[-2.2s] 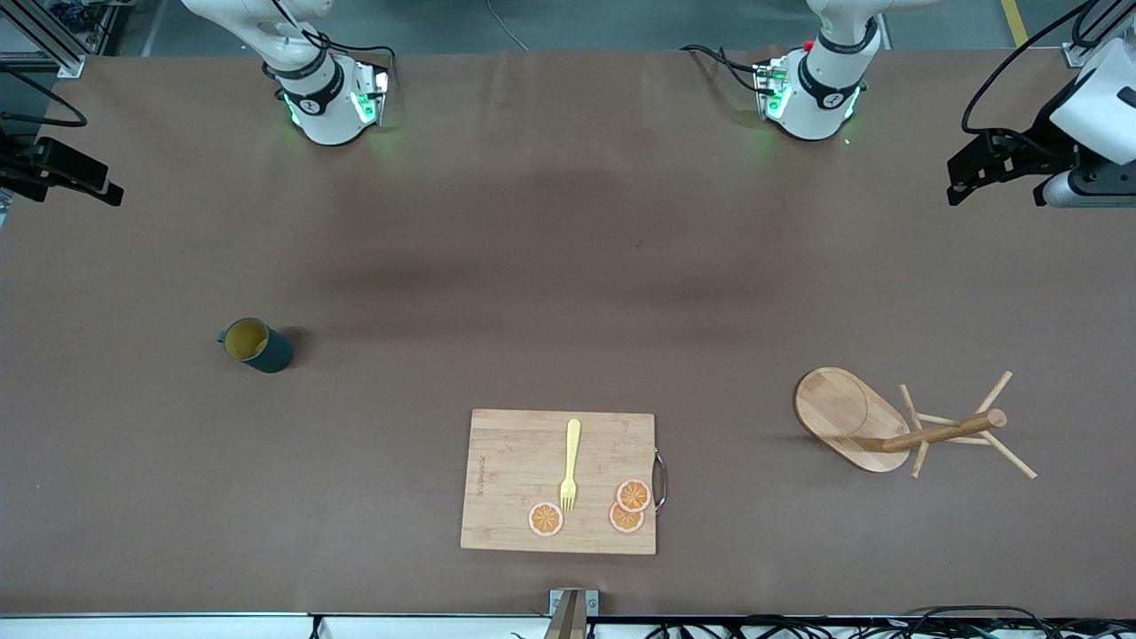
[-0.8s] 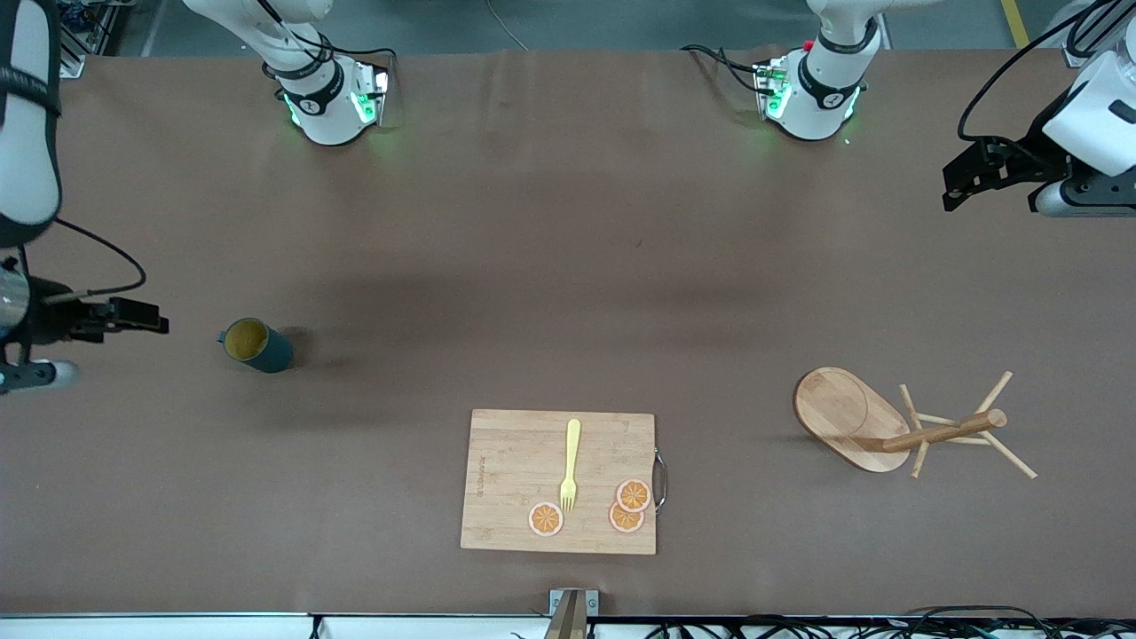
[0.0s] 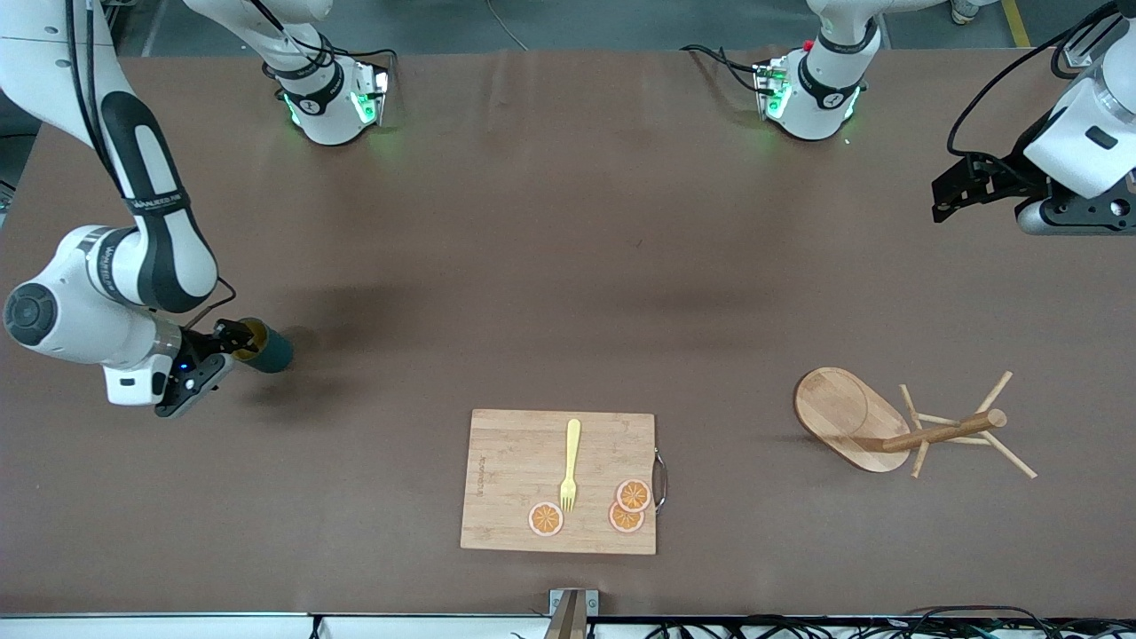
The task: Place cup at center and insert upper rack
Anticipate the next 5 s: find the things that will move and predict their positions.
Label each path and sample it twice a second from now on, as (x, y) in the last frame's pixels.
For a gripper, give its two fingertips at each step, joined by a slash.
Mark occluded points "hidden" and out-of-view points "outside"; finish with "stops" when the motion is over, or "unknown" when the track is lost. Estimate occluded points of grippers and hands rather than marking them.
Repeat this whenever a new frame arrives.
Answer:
teal mug: (257, 344) (257, 344) (257, 344) (259, 344) (266, 338) (336, 317) (452, 290) (538, 279) (605, 277) (656, 277) (663, 280)
robot's right gripper: (210, 382)/(248, 348) (209, 382)/(244, 344) (213, 379)/(246, 341) (229, 368)/(243, 351) (239, 354)/(240, 352) (296, 330)/(298, 329) (426, 297)/(428, 296) (554, 270)/(556, 269) (612, 265)/(615, 265) (637, 277)/(639, 277) (643, 282)/(645, 281)

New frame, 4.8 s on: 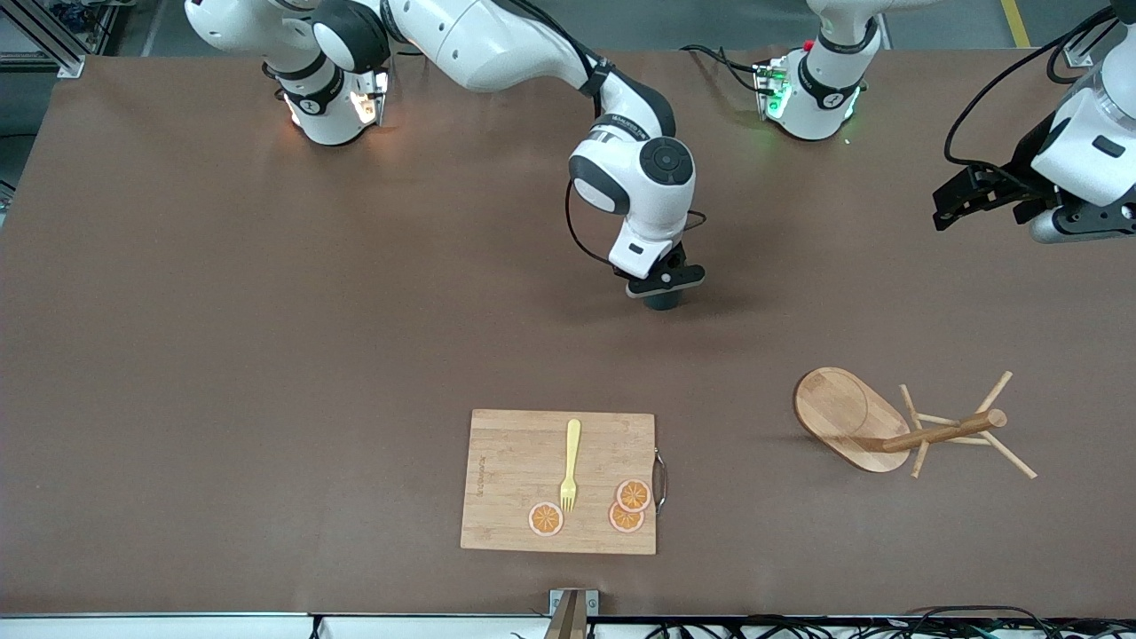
robot's left gripper: (939, 225)/(1012, 219) (939, 226)/(1012, 218) (931, 227)/(1003, 216) (890, 224)/(960, 210) (843, 233)/(908, 215) (806, 248)/(866, 227) (725, 244)/(778, 218) (658, 249)/(700, 223) (628, 253)/(660, 224) (625, 254)/(648, 229) (629, 259)/(651, 238)
robot's right gripper: (642, 281)/(644, 281) (644, 282)/(646, 281) (637, 288)/(652, 285) (628, 287)/(673, 278) (626, 281)/(672, 272) (575, 309)/(628, 307) (422, 349)/(481, 350) (224, 350)/(287, 344) (138, 310)/(201, 309) (100, 284)/(167, 283) (98, 278)/(164, 276)

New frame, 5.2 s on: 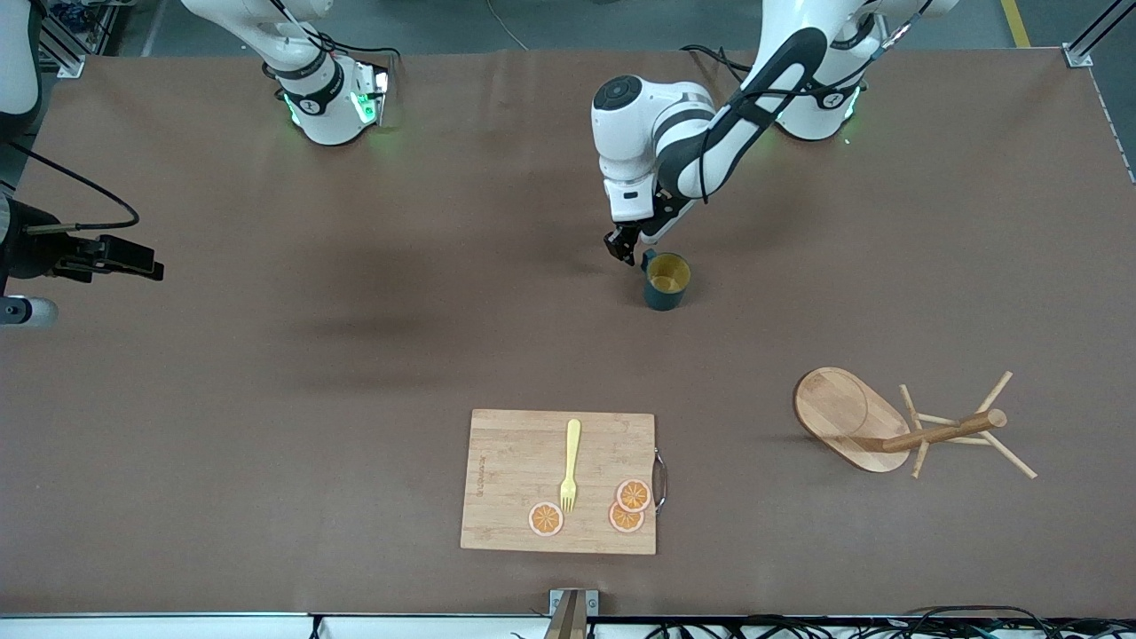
teal mug: (664, 280) (664, 280) (664, 280) (664, 280) (664, 280) (664, 280) (656, 283) (643, 287) (626, 288) (598, 282) (571, 279)
robot's left gripper: (629, 261)/(649, 241) (618, 249)/(638, 229) (631, 251)/(649, 230) (634, 250)/(652, 229) (641, 259)/(659, 238) (640, 266)/(655, 248) (639, 267)/(648, 256) (637, 268)/(642, 261) (601, 272)/(607, 266) (576, 264)/(582, 258) (551, 260)/(559, 254)
robot's right gripper: (93, 274)/(158, 272) (96, 274)/(163, 271) (93, 274)/(161, 272) (84, 274)/(153, 272) (69, 275)/(140, 273) (62, 275)/(134, 273) (68, 254)/(139, 253) (59, 243)/(131, 243) (51, 235)/(125, 235) (35, 212)/(112, 211) (35, 206)/(112, 205)

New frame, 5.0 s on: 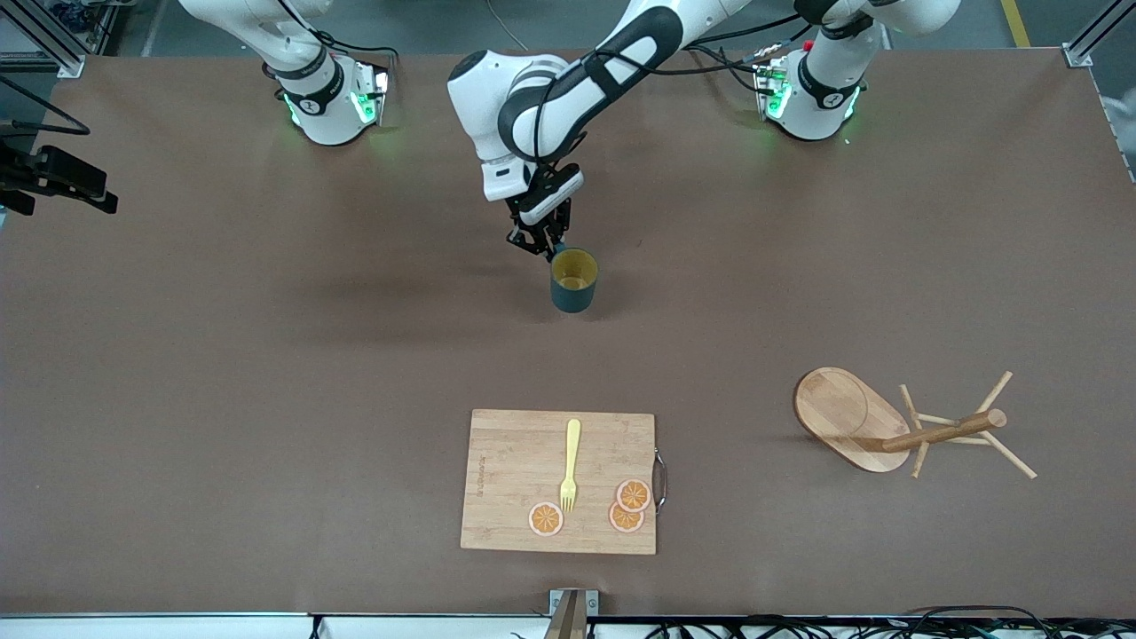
teal mug: (572, 279) (552, 284) (650, 329) (749, 375) (835, 403) (869, 406) (868, 400) (881, 398) (905, 401) (912, 404) (914, 406)
robot's left gripper: (553, 260)/(560, 254) (525, 259)/(533, 253) (590, 278)/(599, 271) (716, 334)/(724, 324) (816, 363)/(821, 352) (869, 367)/(869, 356) (875, 369)/(874, 357) (891, 373)/(890, 361) (920, 373)/(918, 361) (923, 380)/(920, 368) (935, 382)/(931, 370)
robot's right gripper: (35, 207)/(112, 205) (17, 181)/(97, 180) (24, 177)/(103, 176) (19, 178)/(98, 177) (25, 178)/(103, 177) (33, 178)/(112, 176) (29, 178)/(108, 176) (30, 177)/(109, 175) stops

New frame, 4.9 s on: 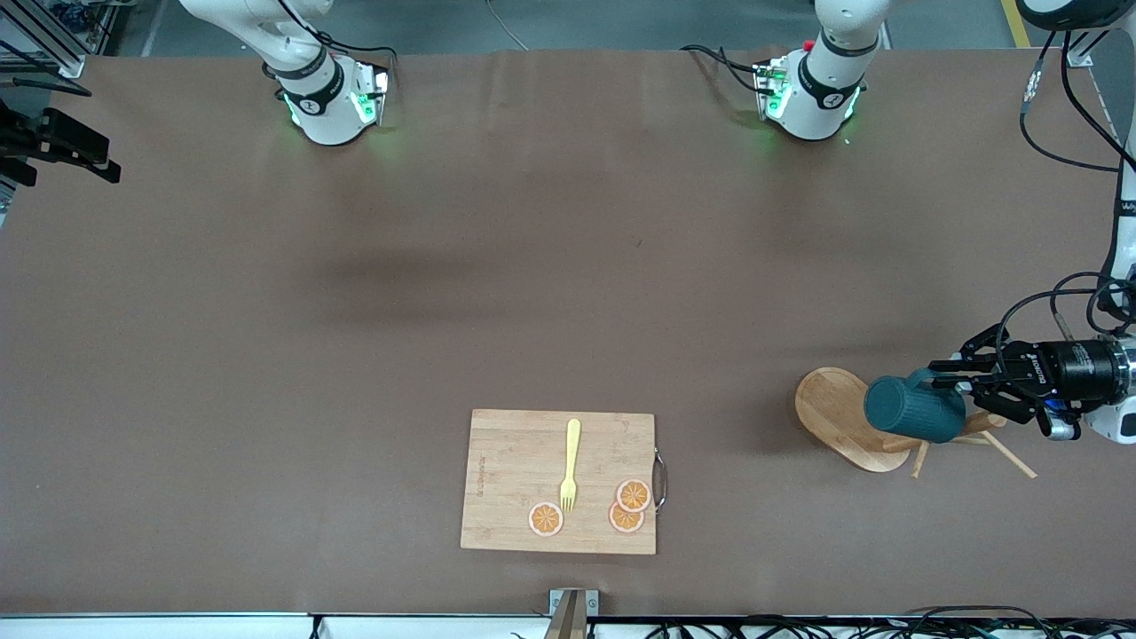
robot's left gripper: (935, 382)/(931, 369) (937, 383)/(933, 371) (941, 386)/(937, 374) (949, 398)/(938, 366) (988, 396)/(964, 334) (929, 319)/(938, 270) (855, 279)/(911, 248) (898, 271)/(971, 254) (948, 249)/(1028, 245) (946, 195)/(1020, 196) (944, 181)/(1018, 182)

